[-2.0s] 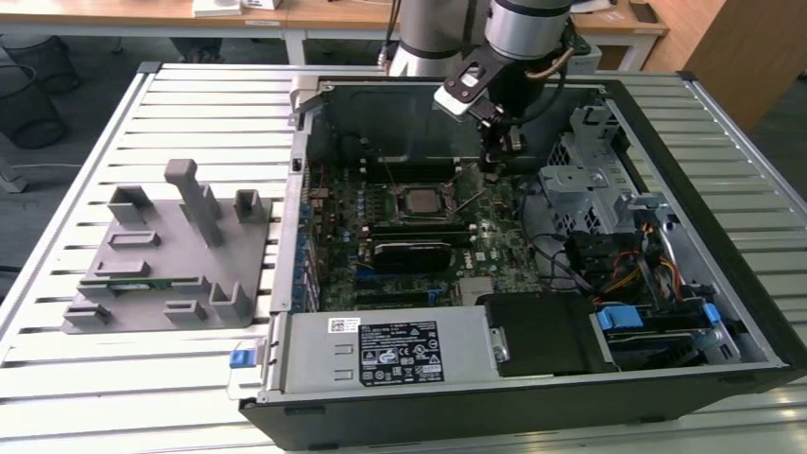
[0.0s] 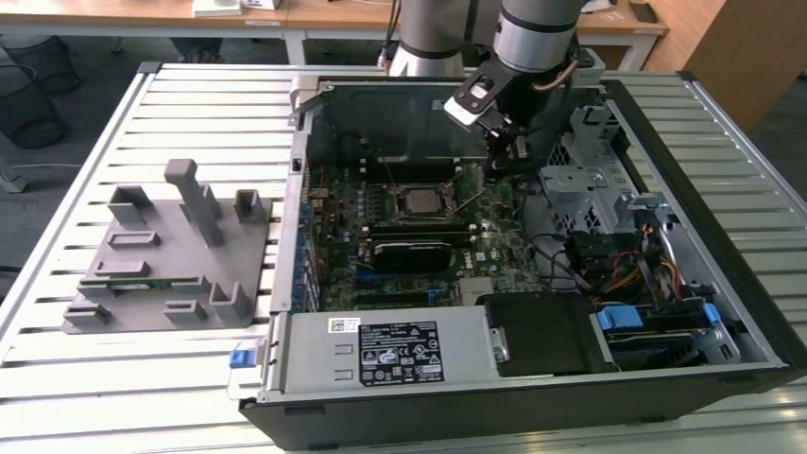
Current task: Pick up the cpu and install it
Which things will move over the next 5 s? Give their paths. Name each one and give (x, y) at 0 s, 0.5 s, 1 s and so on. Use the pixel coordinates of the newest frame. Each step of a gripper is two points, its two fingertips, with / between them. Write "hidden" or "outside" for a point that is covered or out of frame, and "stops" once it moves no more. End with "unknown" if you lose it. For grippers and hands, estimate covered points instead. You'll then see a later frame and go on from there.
gripper: (492, 180)/(492, 180) (491, 182)/(491, 181) (487, 182)/(487, 181) (484, 182)/(484, 181) (481, 182)/(481, 181) (478, 182)/(478, 182) (476, 182)/(476, 182) (474, 182)/(474, 182) (472, 182)/(471, 182) stops

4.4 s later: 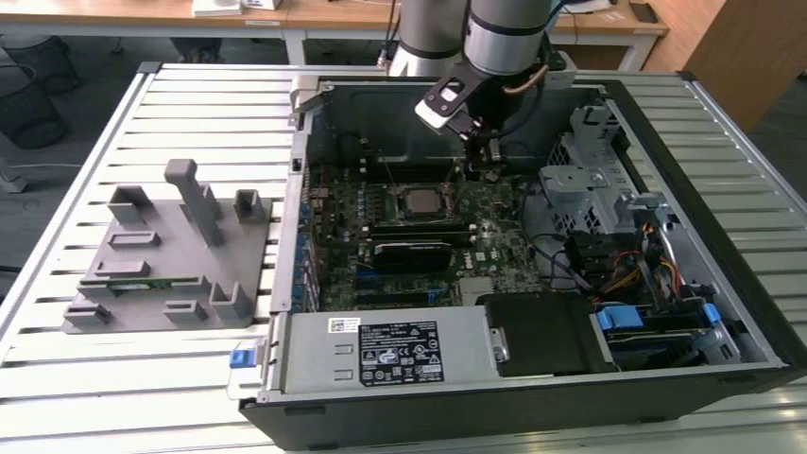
metal CPU socket retention plate: (453, 184) (451, 184) (450, 184) (448, 184) (433, 193) (424, 199) stops
gripper: (470, 182)/(470, 182) (467, 183)/(467, 182) (464, 183)/(464, 183) (460, 183)/(460, 183) (455, 184)/(455, 183) (450, 185)/(450, 185) (440, 187)/(440, 187) (433, 192)/(432, 192) (425, 194)/(424, 194) (420, 194)/(420, 194) (417, 195)/(417, 194)

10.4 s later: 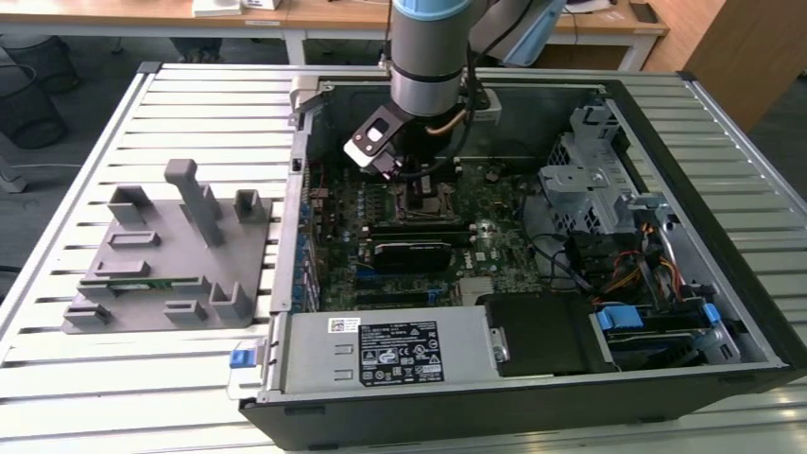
gripper: (414, 209)/(414, 209) (417, 209)/(417, 209) (418, 205)/(418, 205) (418, 201)/(418, 200) (419, 198)/(419, 198) (422, 198)/(422, 198) (427, 198)/(426, 198) stops

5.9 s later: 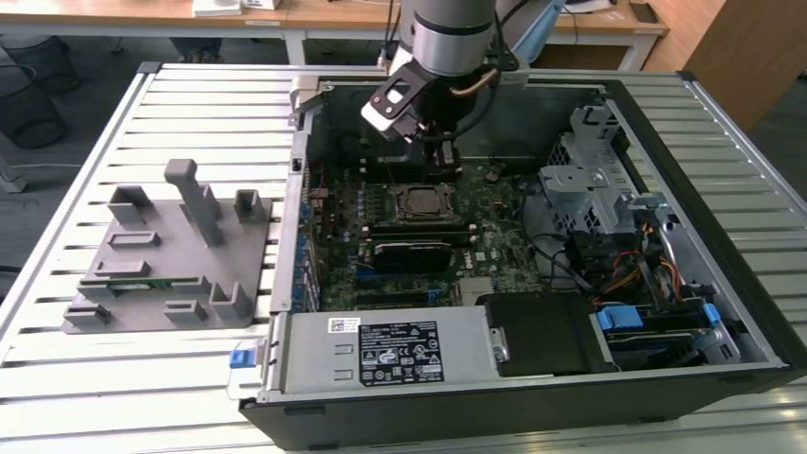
gripper: (431, 186)/(431, 186) (432, 181)/(432, 181) (433, 175)/(433, 175) (434, 169)/(434, 169) stops

